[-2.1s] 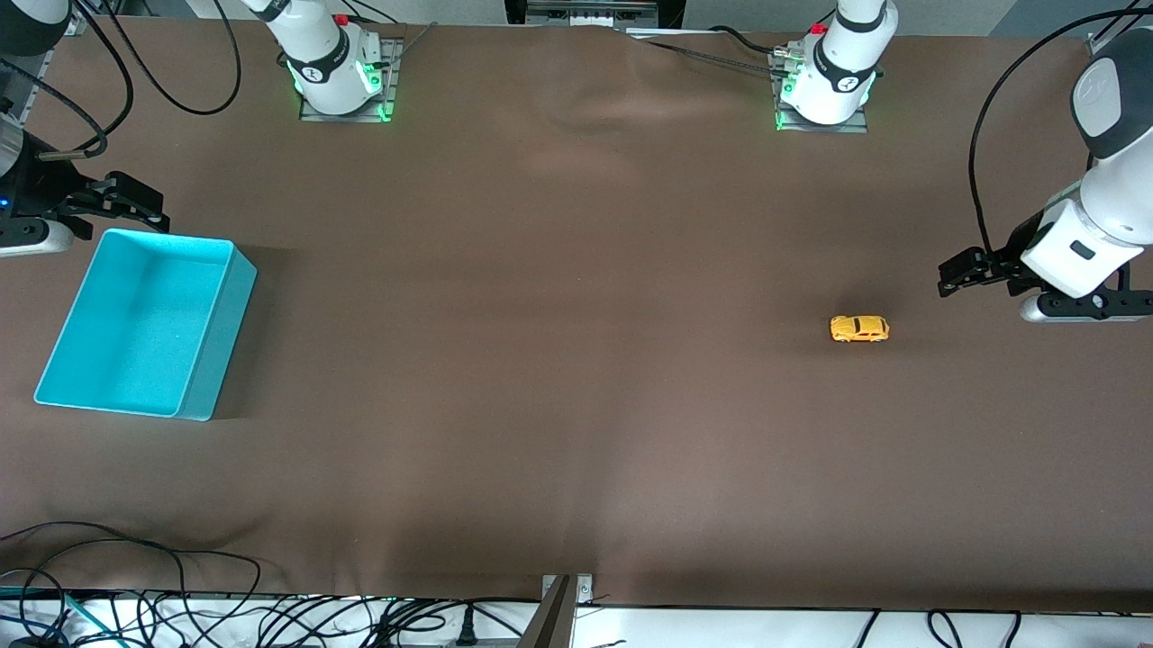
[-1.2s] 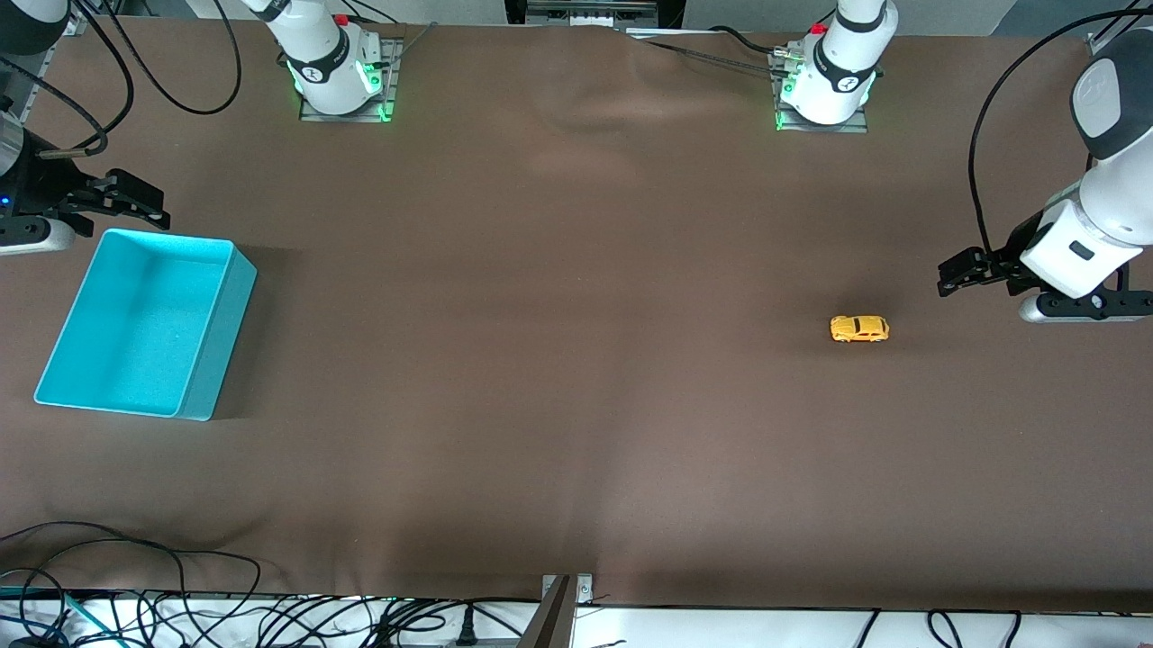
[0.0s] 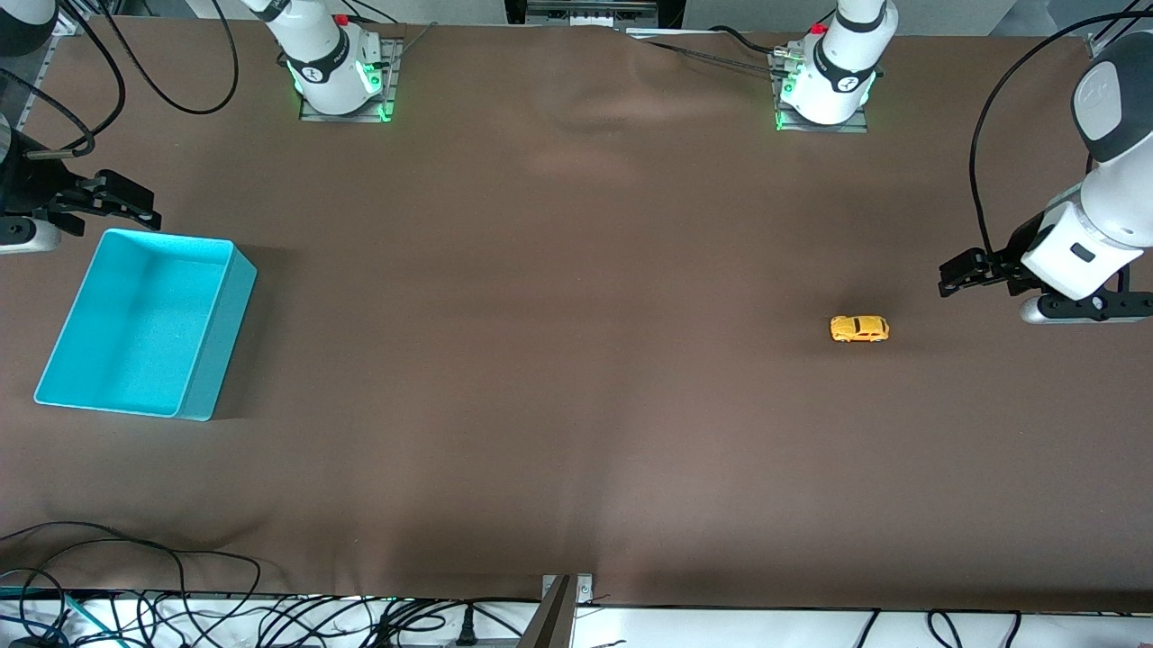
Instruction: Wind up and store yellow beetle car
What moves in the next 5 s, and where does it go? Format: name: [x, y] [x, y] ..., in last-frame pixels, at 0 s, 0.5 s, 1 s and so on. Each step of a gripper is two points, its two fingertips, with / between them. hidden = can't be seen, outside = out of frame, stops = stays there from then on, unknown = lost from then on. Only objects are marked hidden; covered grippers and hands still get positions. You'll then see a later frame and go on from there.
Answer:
robot's left gripper: [943, 290]/[1006, 289] [943, 290]/[1007, 289] [943, 290]/[1007, 289] [953, 294]/[1014, 288] [944, 316]/[979, 274] [925, 331]/[930, 279] [904, 340]/[896, 291] [887, 343]/[879, 297] [874, 343]/[866, 299] [869, 347]/[861, 305] [863, 342]/[858, 317]

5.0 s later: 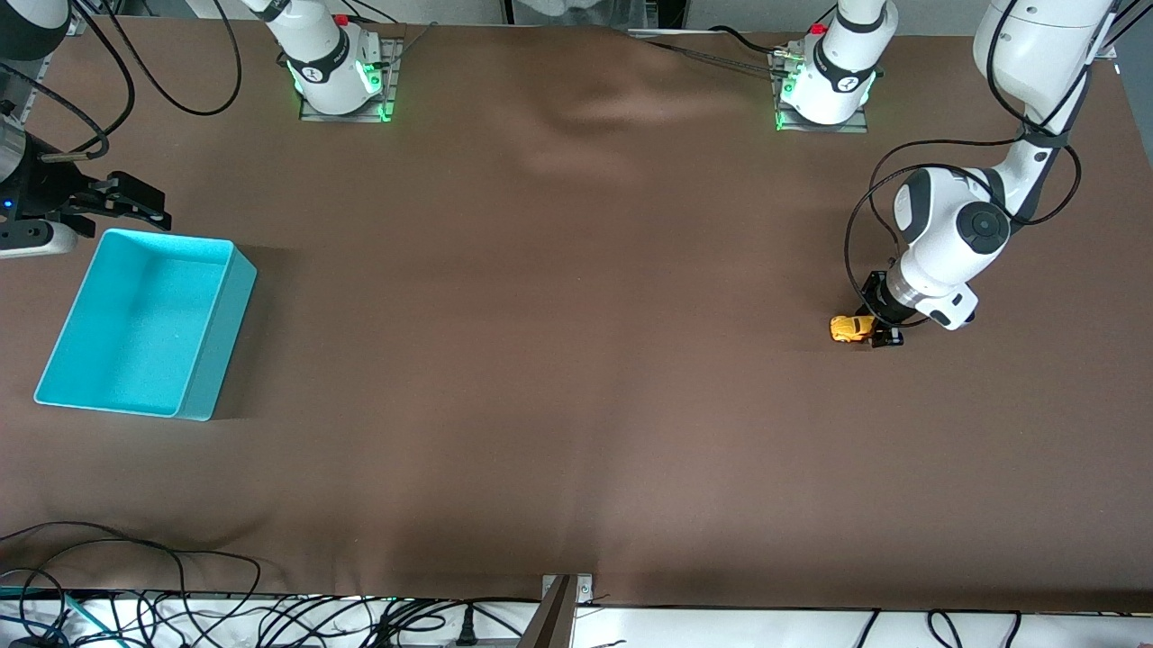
yellow beetle toy car: [859, 329] [859, 333] [805, 319] [795, 313] [812, 315] [847, 320] [874, 324] [887, 326] [889, 326] [909, 328] [918, 328]
robot's left gripper: [864, 343]/[858, 316] [863, 345]/[859, 325] [806, 330]/[805, 310] [795, 324]/[794, 304] [812, 327]/[811, 307] [852, 332]/[850, 311] [875, 334]/[872, 314] [891, 336]/[888, 316] [891, 336]/[888, 316] [915, 338]/[912, 317] [926, 339]/[923, 318]

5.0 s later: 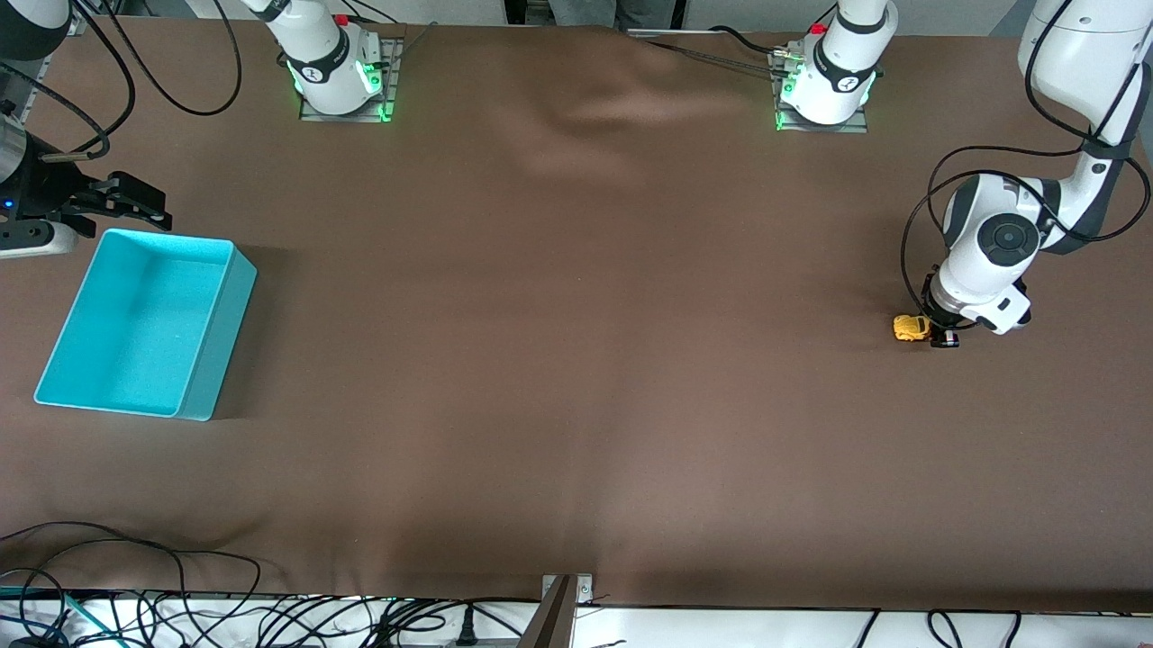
yellow beetle toy car: [922, 328] [870, 327] [815, 326] [644, 327] [472, 327] [349, 328] [303, 329] stops
robot's left gripper: [926, 339]/[923, 318] [929, 346]/[923, 315] [931, 352]/[924, 317] [954, 366]/[944, 329] [978, 371]/[977, 325] [1003, 378]/[1022, 329] [1012, 374]/[1056, 333] [987, 357]/[1049, 336] [967, 340]/[1032, 333] stops
robot's right gripper: [97, 230]/[165, 223] [97, 230]/[165, 223] [97, 230]/[165, 223] [97, 230]/[165, 223] [97, 230]/[165, 224] [97, 230]/[165, 224] [102, 233]/[170, 227] [128, 252]/[192, 244] [182, 305]/[243, 294] [218, 355]/[274, 340] [251, 368]/[295, 335]

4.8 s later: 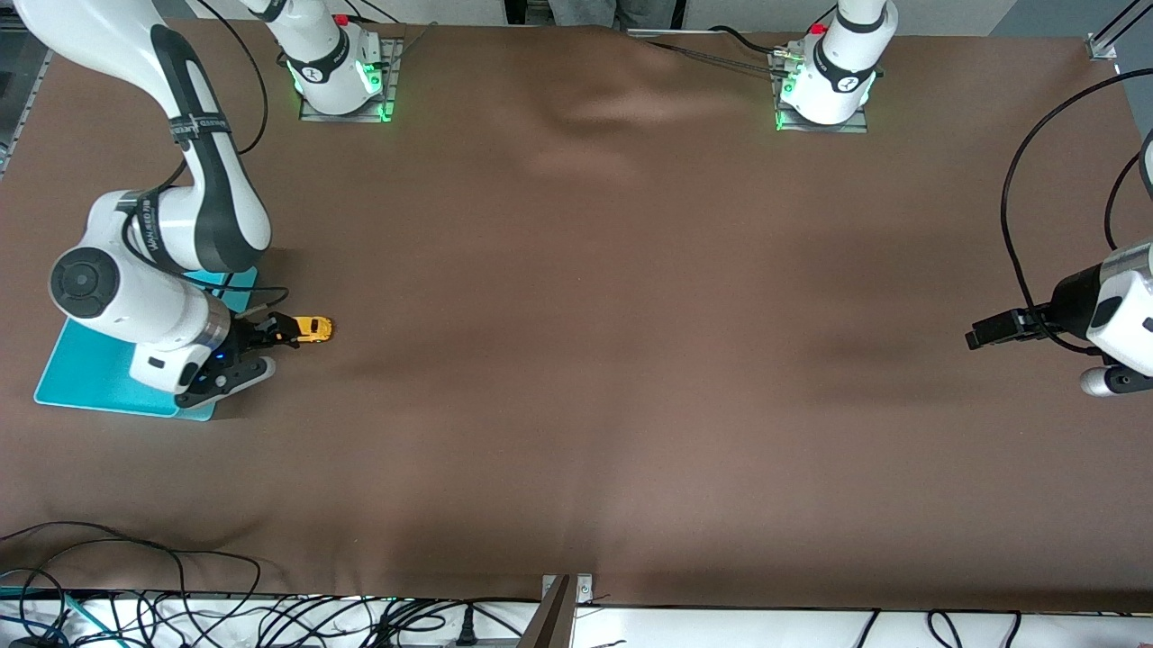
yellow beetle toy car: [301, 329] [301, 329] [301, 329] [300, 329] [298, 330] [290, 328] [278, 318] [231, 302] [171, 286] [154, 273] [165, 278]
robot's right gripper: [240, 364]/[291, 341] [263, 374]/[296, 333] [280, 367]/[302, 324] [292, 352]/[311, 310] [296, 347]/[308, 318] [291, 342]/[299, 320] [280, 328]/[287, 304] [230, 315]/[234, 289] [167, 299]/[170, 274] [165, 283]/[163, 259] [180, 288]/[177, 266]

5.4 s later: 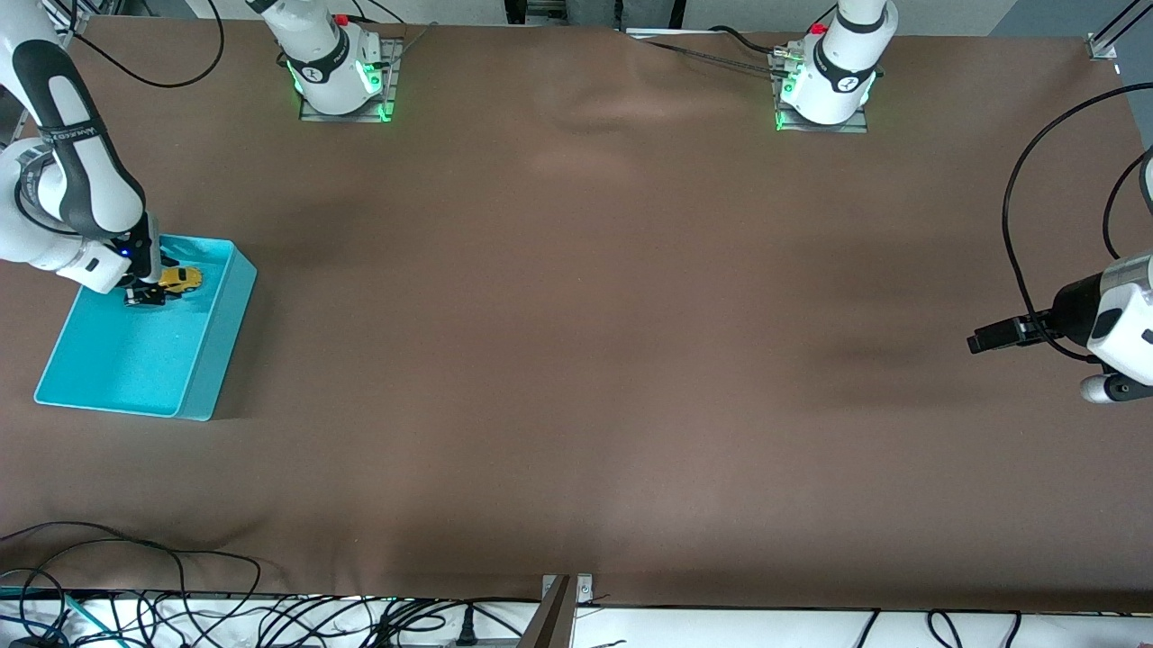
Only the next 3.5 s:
robot's left gripper: [972, 345]/[1031, 335] [970, 345]/[1030, 335] [970, 345]/[1029, 335] [972, 343]/[1032, 336] [971, 338]/[1032, 335] [979, 317]/[1042, 314] stops
robot's right gripper: [176, 294]/[174, 264] [144, 312]/[144, 267] [121, 301]/[136, 250] [136, 285]/[178, 241] [163, 269]/[224, 245] [129, 241]/[198, 226] [112, 233]/[184, 220] [107, 235]/[180, 223]

